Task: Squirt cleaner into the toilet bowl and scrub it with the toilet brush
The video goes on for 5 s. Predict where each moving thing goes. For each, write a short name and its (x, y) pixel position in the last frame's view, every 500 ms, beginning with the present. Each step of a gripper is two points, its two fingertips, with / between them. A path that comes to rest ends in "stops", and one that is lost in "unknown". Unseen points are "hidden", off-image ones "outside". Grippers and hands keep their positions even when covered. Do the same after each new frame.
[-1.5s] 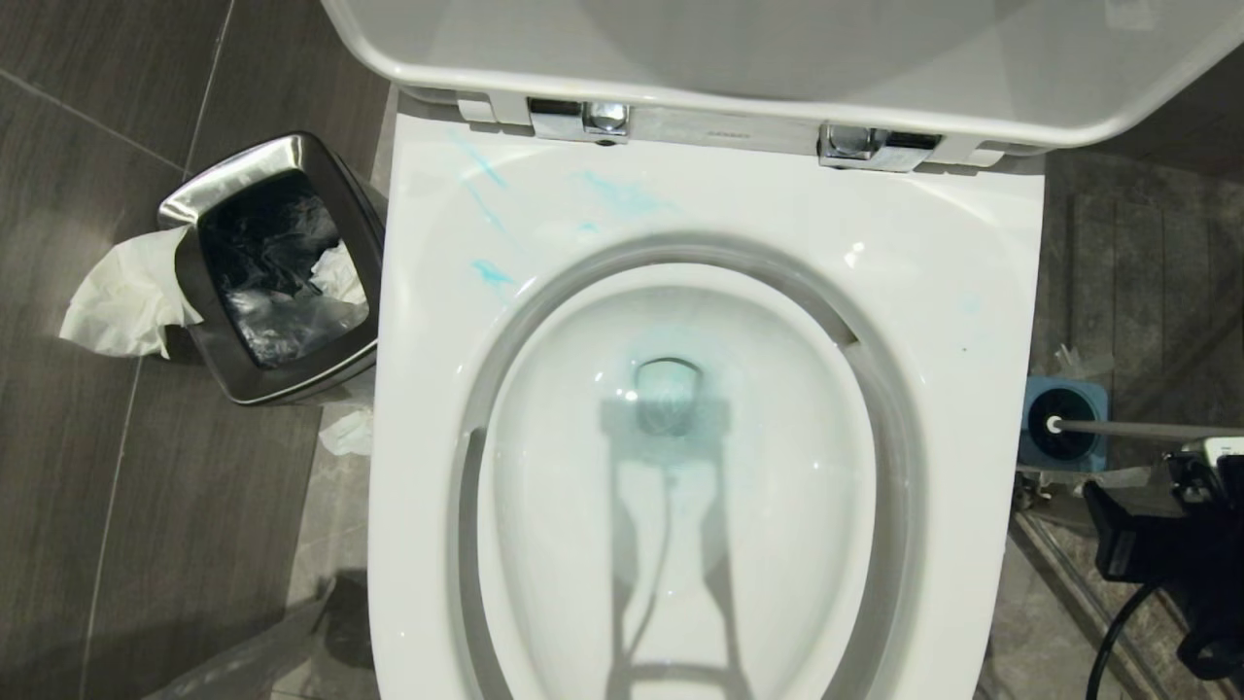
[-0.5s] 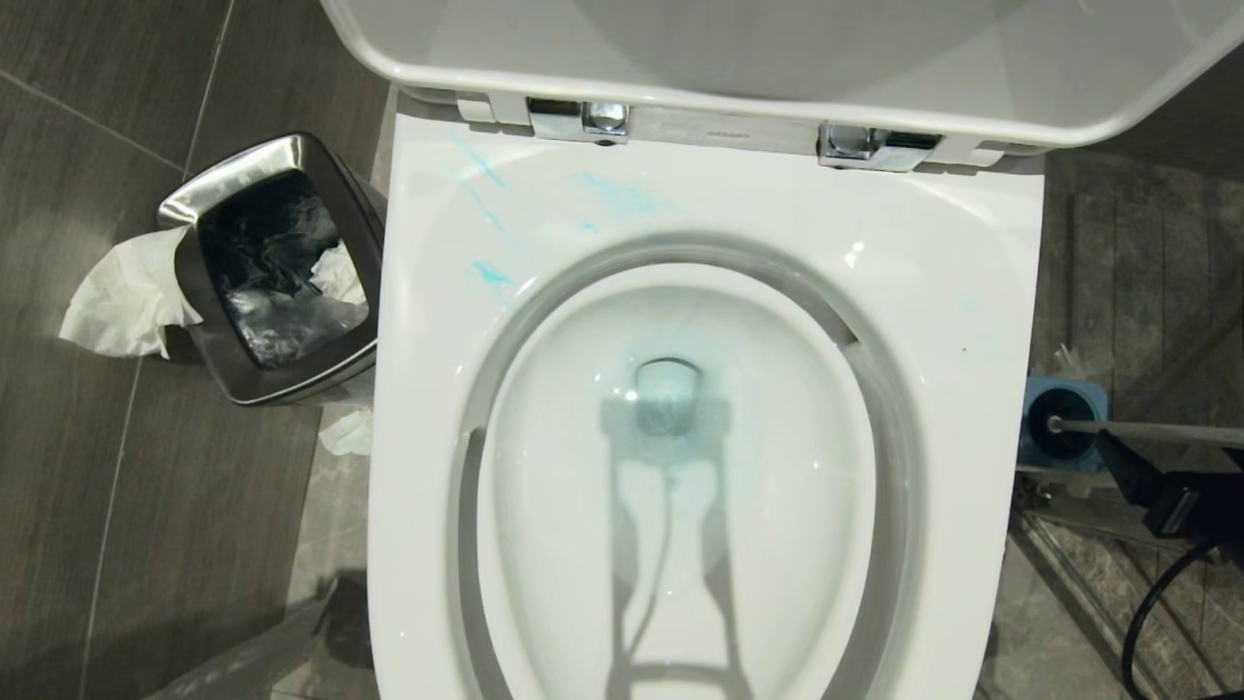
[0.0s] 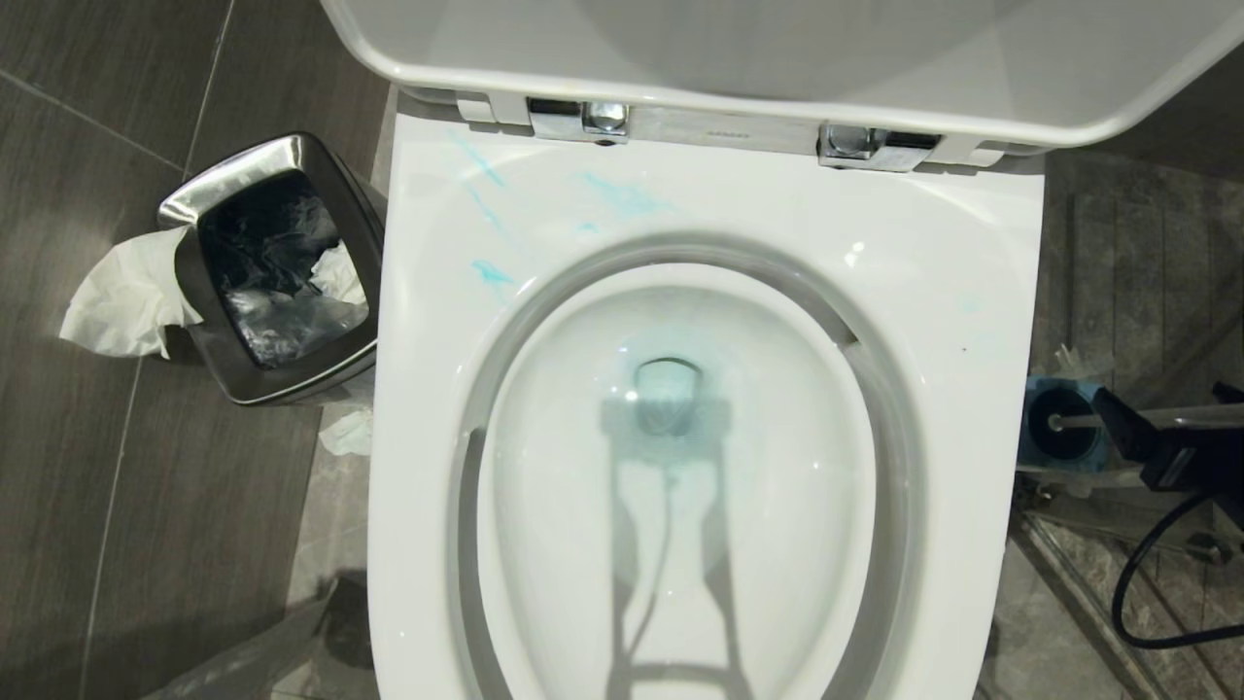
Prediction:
toilet brush with white handle and black bristles: (1131, 422) (1131, 417) (1131, 412) (1131, 403) (1131, 411) (1131, 428) (1131, 428) (1131, 428) (1129, 429) (1114, 440) (1096, 447)
robot's right gripper: (1100, 402)/(1220, 400) (1105, 363)/(1228, 360) (1143, 364)/(1205, 359) (1175, 402)/(1183, 402) (1206, 398)/(1209, 397) outside outside outside outside (1239, 524)/(1242, 523) (1179, 534)/(1181, 534)

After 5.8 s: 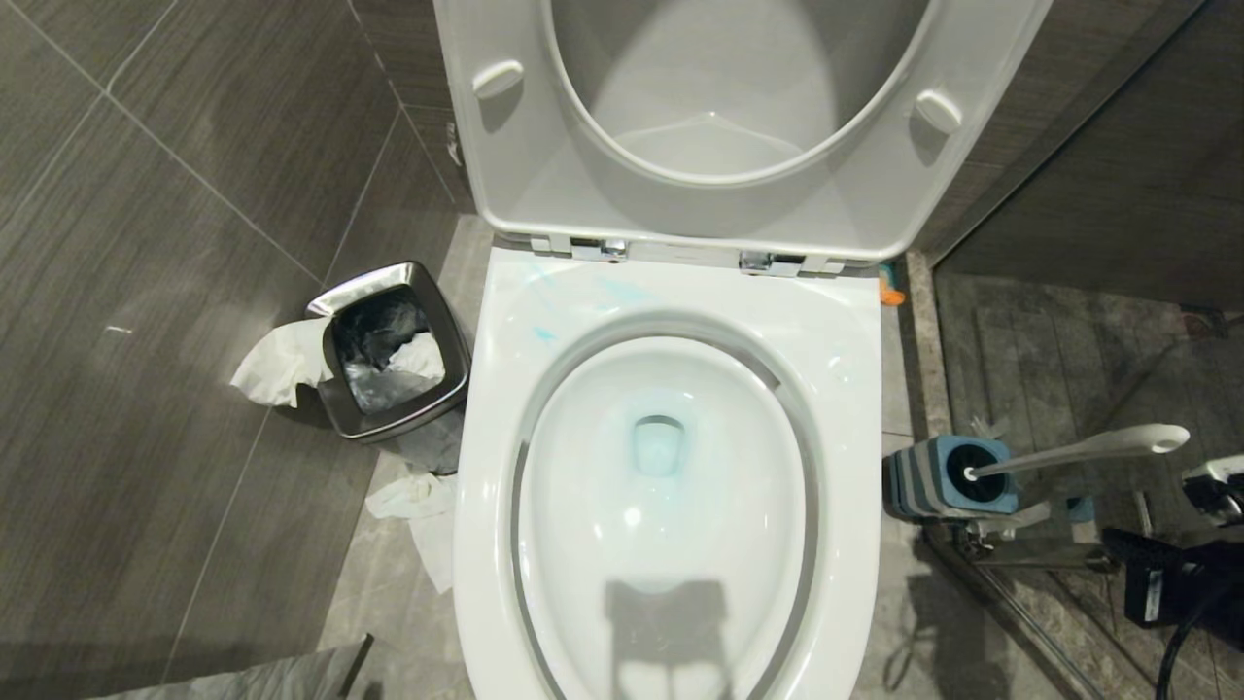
robot's right gripper: (1109, 540)/(1112, 540) (1077, 528)/(1116, 524) (1073, 501)/(1158, 492) (1089, 471)/(1190, 466) (1062, 494)/(1157, 487) (1057, 491)/(1156, 481) (1043, 483)/(1138, 472) (1022, 471)/(1114, 458) (1022, 458)/(1081, 447) (1058, 439)/(1071, 436) (1064, 438)/(1076, 435)

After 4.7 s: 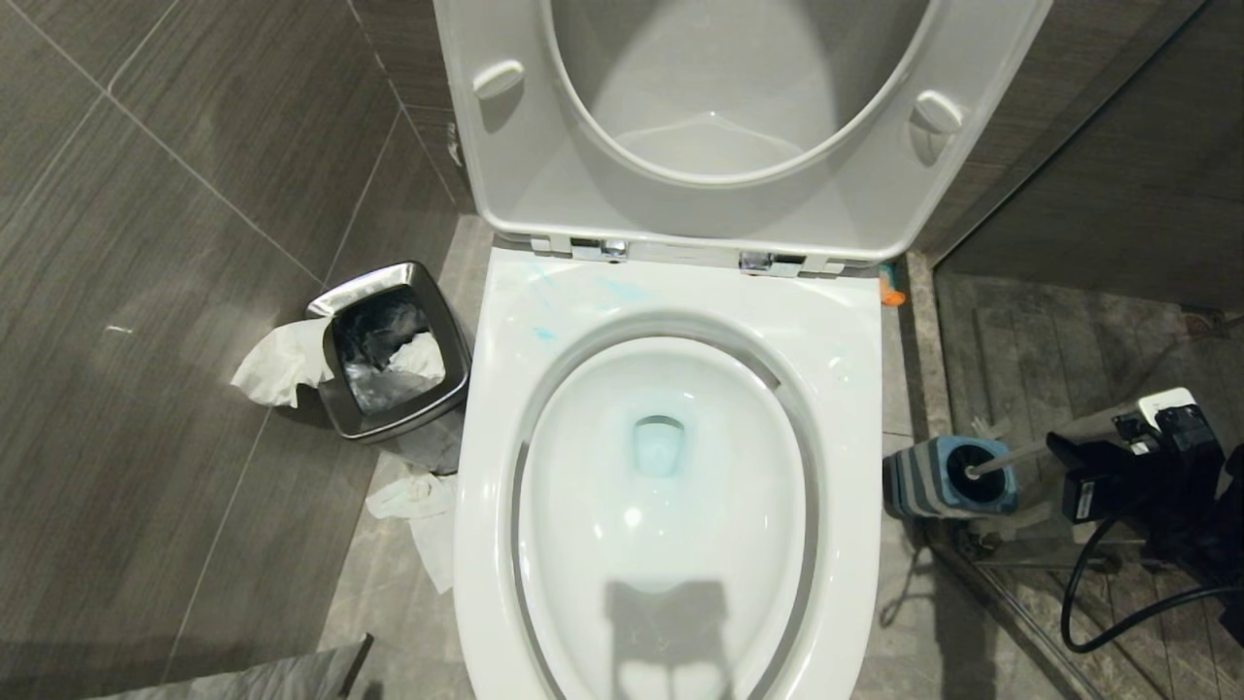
toilet brush with white handle and black bristles: (1061, 445) (1072, 438) (1096, 428) (1118, 424) (1135, 446) (1158, 514) (1182, 583) (1142, 496) (1102, 408) (1060, 323) (991, 273)
robot's right gripper: (1059, 440)/(1071, 438) (1076, 428)/(1089, 425) (1133, 405)/(1149, 404) (1217, 378)/(1235, 376) outside outside outside outside outside (1242, 179)/outside (1105, 165)/(1119, 167)

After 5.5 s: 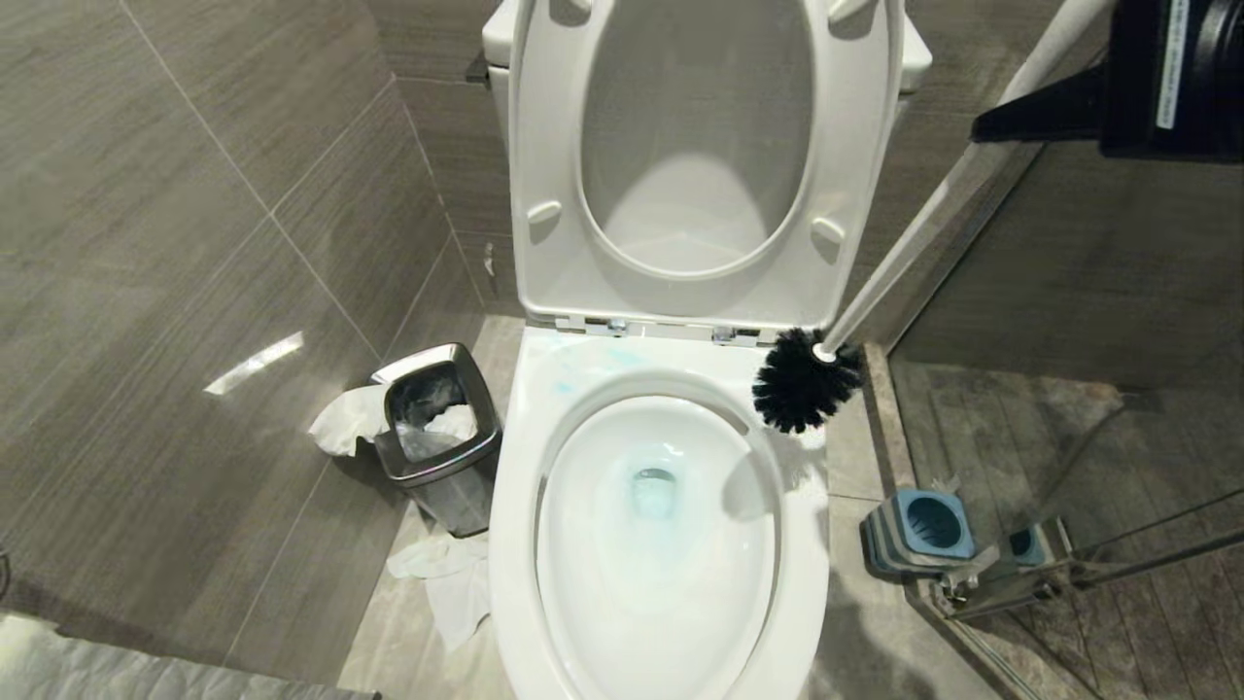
toilet brush with white handle and black bristles: (927, 226) (845, 242) (767, 309) (706, 365) (683, 399) (661, 432) (656, 432) (662, 415) (667, 399) (652, 438) (651, 432)
robot's right gripper: (983, 128)/(1000, 129) (866, 180)/(884, 179) (771, 280)/(787, 278) (698, 346)/(710, 343) (659, 379)/(670, 377) (650, 407)/(660, 405) (656, 380)/(666, 378) (684, 331)/(697, 329) (663, 357)/(674, 354) (638, 402)/(649, 399) (640, 405)/(650, 402)

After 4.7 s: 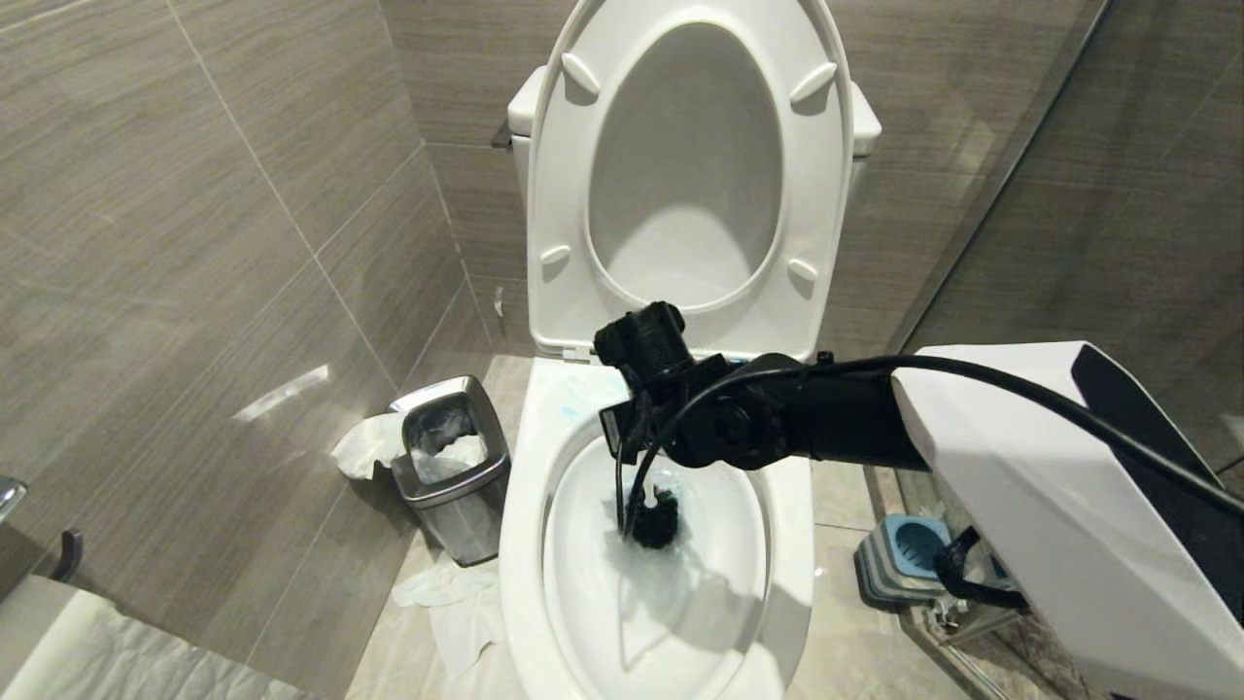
toilet brush with white handle and black bristles: (647, 451) (653, 422) (685, 393) (669, 393) (635, 403) (596, 419) (565, 468) (626, 527) (730, 509) (758, 433) (706, 392)
robot's right gripper: (637, 412)/(648, 409) (646, 387)/(657, 384) (686, 347)/(698, 344) (675, 364)/(687, 362) (644, 359)/(656, 358) (594, 387)/(605, 385) (556, 418)/(569, 414) (602, 512)/(616, 506) (747, 490)/(762, 485) (772, 389)/(785, 386) (700, 347)/(712, 345)

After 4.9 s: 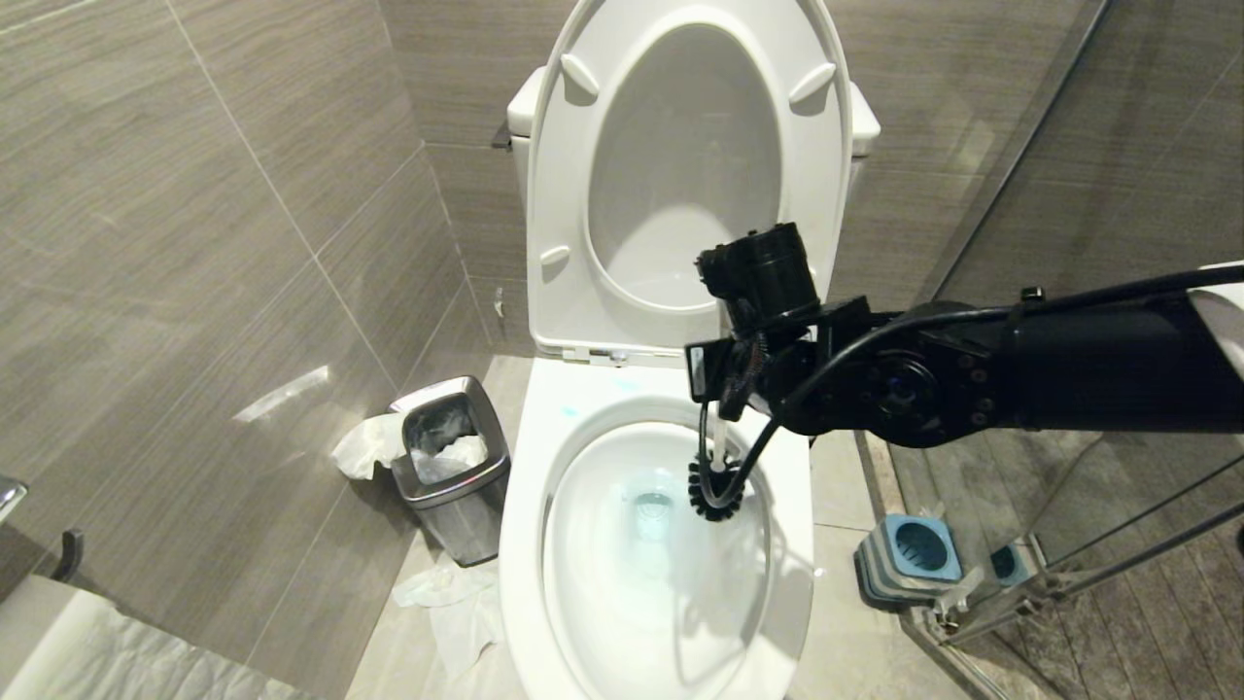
toilet brush with white handle and black bristles: (729, 399) (642, 400) (589, 463) (599, 503) (637, 455) (674, 407) (636, 385) (636, 400) (640, 416) (632, 463) (630, 445)
robot's right gripper: (722, 353)/(734, 351) (636, 356)/(648, 354) (572, 424)/(584, 420) (625, 512)/(638, 507) (721, 466)/(735, 462) (714, 384)/(727, 383) (644, 359)/(656, 358) (642, 373)/(655, 371) (646, 394)/(658, 391) (633, 437)/(643, 435) (637, 416)/(649, 413)

